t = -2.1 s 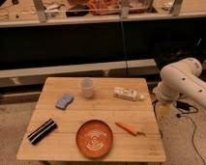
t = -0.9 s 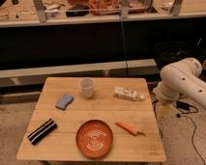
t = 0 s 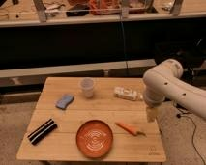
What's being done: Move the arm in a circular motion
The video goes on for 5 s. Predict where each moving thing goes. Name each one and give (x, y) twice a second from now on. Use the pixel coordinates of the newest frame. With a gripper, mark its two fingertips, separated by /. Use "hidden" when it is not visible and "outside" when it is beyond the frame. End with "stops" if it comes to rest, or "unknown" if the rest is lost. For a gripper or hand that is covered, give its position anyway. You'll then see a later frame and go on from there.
robot's right gripper: (149, 121)/(142, 98) (140, 125)/(132, 101) (127, 126)/(118, 102) (116, 124)/(104, 101) (106, 117)/(94, 96) (103, 113)/(91, 93) (105, 110)/(93, 90) (110, 107)/(99, 87) (116, 104)/(107, 84) (125, 102)/(117, 82) (132, 105)/(125, 84)

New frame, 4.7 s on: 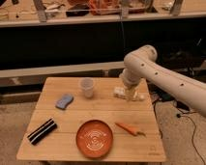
robot's right gripper: (127, 102)/(120, 82) (135, 107)/(128, 86) (135, 113)/(128, 91) (132, 120)/(123, 97) (123, 119)/(112, 97) (120, 115)/(109, 93) (120, 111)/(110, 90) (122, 108)/(113, 87) (124, 107)/(117, 86) (128, 107)/(122, 86) (132, 112)/(125, 90)

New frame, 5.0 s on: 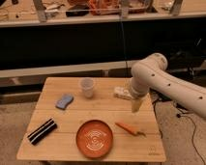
robot's right gripper: (132, 112)/(125, 90) (128, 119)/(120, 96) (122, 117)/(112, 95) (122, 114)/(112, 92) (120, 111)/(111, 89) (120, 108)/(112, 87) (123, 106)/(116, 85) (128, 106)/(121, 85) (135, 110)/(128, 88) (131, 117)/(124, 94) (122, 117)/(114, 94)

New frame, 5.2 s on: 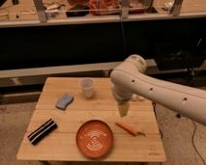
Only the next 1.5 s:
robot's right gripper: (121, 116)/(111, 94) (118, 112)/(108, 91) (115, 109)/(106, 88) (118, 107)/(110, 86)

